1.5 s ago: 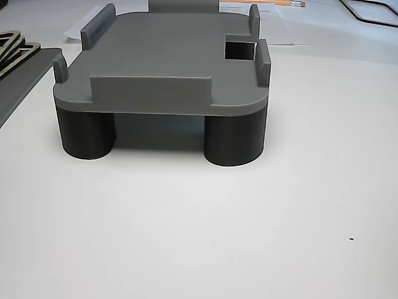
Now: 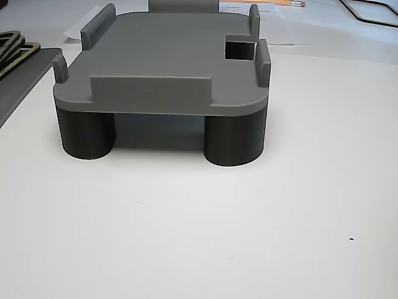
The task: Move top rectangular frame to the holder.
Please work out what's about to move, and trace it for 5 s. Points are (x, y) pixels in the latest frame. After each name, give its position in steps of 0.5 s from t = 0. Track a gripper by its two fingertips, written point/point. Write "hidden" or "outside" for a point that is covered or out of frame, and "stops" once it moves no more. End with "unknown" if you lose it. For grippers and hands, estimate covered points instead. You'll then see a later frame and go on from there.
black rectangular frame with tan backing: (4, 44) (4, 44) (4, 44) (4, 44) (4, 44) (4, 39) (5, 34) (5, 29) hidden hidden (78, 1)
black robot gripper: outside outside (0, 25)/(18, 29) (0, 31)/(18, 34) (0, 37)/(17, 39) (2, 36)/(16, 37) (4, 33)/(16, 33) (6, 30)/(15, 29) outside outside outside

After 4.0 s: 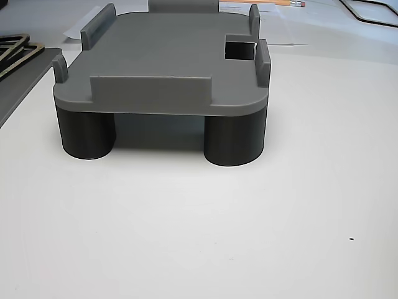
black rectangular frame with tan backing: hidden hidden (78, 1) (124, 3) (161, 8) (168, 17) (168, 26) (168, 36) (167, 45) stops
black robot gripper: outside outside outside outside (86, 24)/(101, 22) (78, 37)/(92, 34) (68, 42)/(91, 39) (59, 44)/(92, 41) (49, 46)/(92, 43) outside outside

